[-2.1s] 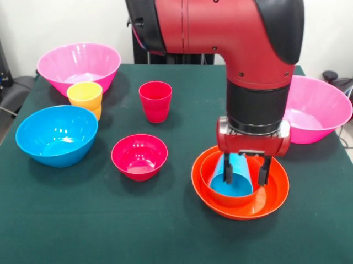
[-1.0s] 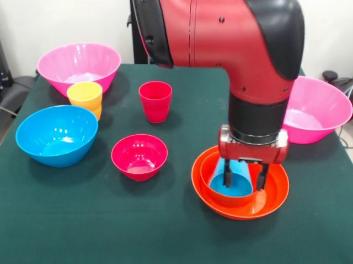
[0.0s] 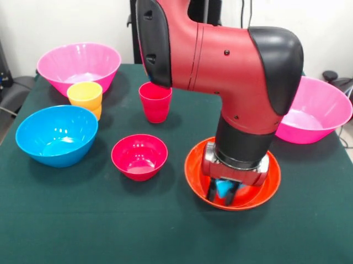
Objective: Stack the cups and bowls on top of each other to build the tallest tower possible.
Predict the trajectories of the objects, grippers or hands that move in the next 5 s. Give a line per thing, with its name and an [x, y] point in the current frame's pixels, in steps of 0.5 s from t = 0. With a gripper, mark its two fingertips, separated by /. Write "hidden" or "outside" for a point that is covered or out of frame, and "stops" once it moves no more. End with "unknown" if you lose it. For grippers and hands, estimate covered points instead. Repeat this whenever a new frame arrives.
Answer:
blue cup: [231, 175] [218, 180] [222, 176] [220, 179] [218, 183] [216, 193] [196, 215] stops
small orange bowl: [232, 176] [220, 182] [222, 178] [220, 183] [218, 188] [218, 197] [196, 217] stops
wide orange bowl: [232, 173] [217, 180] [215, 182] [214, 183] [214, 184] [213, 192] [198, 214] stops
gripper: [226, 206]/[214, 203] [210, 215]/[210, 215] [199, 209]/[199, 209] [191, 149]/[191, 149] [195, 143]/[195, 143] [200, 173]/[185, 167] [197, 191]/[177, 183] [193, 168]/[172, 160] [194, 157]/[171, 148] [207, 177]/[184, 167] [208, 179]/[185, 168]

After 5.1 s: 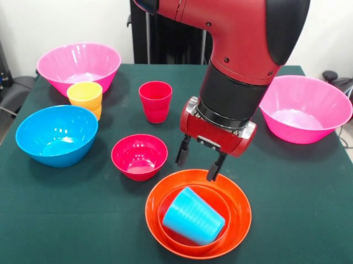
blue cup: [194, 216] [194, 216] [194, 216] [194, 216] [189, 213] [190, 213] [190, 214] [189, 217] [190, 226] [191, 235] [192, 235]
small orange bowl: [194, 218] [194, 218] [194, 218] [194, 218] [191, 217] [191, 217] [191, 217] [191, 219] [192, 228] [194, 237] [195, 237]
wide orange bowl: [198, 214] [198, 214] [198, 214] [198, 214] [198, 214] [198, 214] [198, 214] [197, 216] [197, 224] [197, 233] [197, 233]
gripper: [208, 179]/[185, 168] [210, 191]/[186, 180] [200, 214]/[176, 204] [208, 217]/[184, 207] [207, 195]/[185, 185] [200, 184]/[179, 174] [193, 184]/[172, 174] [190, 188]/[169, 178] [193, 197]/[172, 187] [200, 211]/[179, 202] [209, 221]/[188, 214]

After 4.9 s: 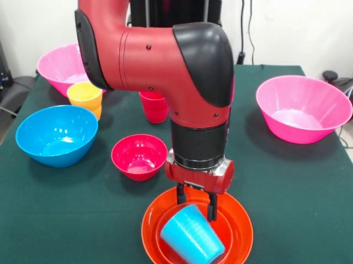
blue cup: [192, 235] [195, 235] [248, 217] [271, 211] [280, 189] [271, 164] [272, 150] [269, 134] [252, 115] [241, 113] [246, 116]
small orange bowl: [194, 237] [197, 237] [247, 227] [269, 223] [278, 200] [271, 170] [272, 153] [269, 136] [251, 117] [237, 117] [240, 128]
wide orange bowl: [197, 233] [197, 233] [229, 234] [247, 233] [250, 230] stops
gripper: [208, 219]/[187, 212] [209, 224]/[187, 220] [212, 226]/[212, 226] [235, 228]/[235, 228] [246, 206]/[246, 206] [239, 177]/[239, 177] [246, 159]/[246, 159] [243, 142]/[243, 142] [228, 114]/[228, 114] [201, 119]/[201, 119] [207, 133]/[207, 133]

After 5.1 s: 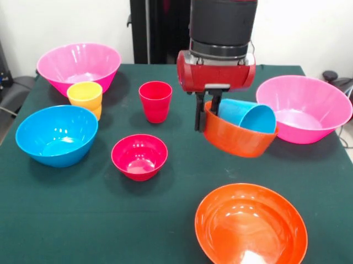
blue cup: [247, 117] [246, 90] [220, 97] [183, 139] [199, 142] stops
small orange bowl: [240, 130] [240, 101] [218, 107] [187, 149] stops
small crimson bowl: [140, 157] [140, 157] [137, 158] [129, 159] stops
gripper: [209, 131]/[209, 131] [209, 101]/[209, 101] [206, 89]/[191, 88] [210, 86]/[187, 85] [207, 88]/[184, 86] [201, 96]/[174, 94] [205, 112]/[175, 110] [210, 152]/[182, 151] [219, 181]/[193, 180] [229, 200]/[204, 200] [224, 217]/[216, 217]

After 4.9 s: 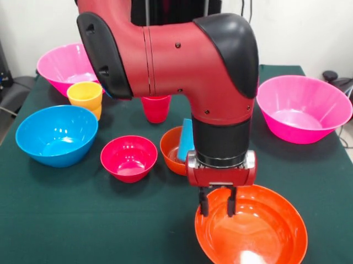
wide orange bowl: [251, 230] [251, 230] [248, 229] [235, 228] [233, 226] [233, 226] [233, 226] [235, 226] stops
gripper: [229, 216]/[212, 216] [219, 218]/[219, 218] [233, 219]/[208, 218] [217, 213]/[193, 211] [193, 197]/[167, 194] [179, 200]/[154, 196] [172, 206]/[149, 202] [185, 189]/[162, 186] [187, 186]/[164, 183] [198, 193]/[175, 190] [209, 197]/[187, 195]

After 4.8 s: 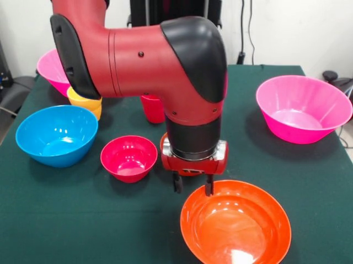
blue cup: hidden hidden hidden hidden [197, 141] [197, 141] [197, 141] [197, 141] [197, 141] [191, 140] [183, 140]
wide orange bowl: [236, 226] [234, 221] [237, 229] [241, 236] [232, 212] [231, 186] [248, 165] [261, 141] [253, 119] [220, 105] [185, 99]
gripper: [207, 195]/[185, 192] [207, 212]/[185, 210] [196, 232]/[186, 231] [196, 233]/[190, 232] [191, 197]/[189, 197] [186, 170]/[186, 170] [207, 157]/[207, 157] [217, 139]/[217, 139] [214, 122]/[214, 122] [187, 110]/[187, 110] [151, 108]/[151, 108]

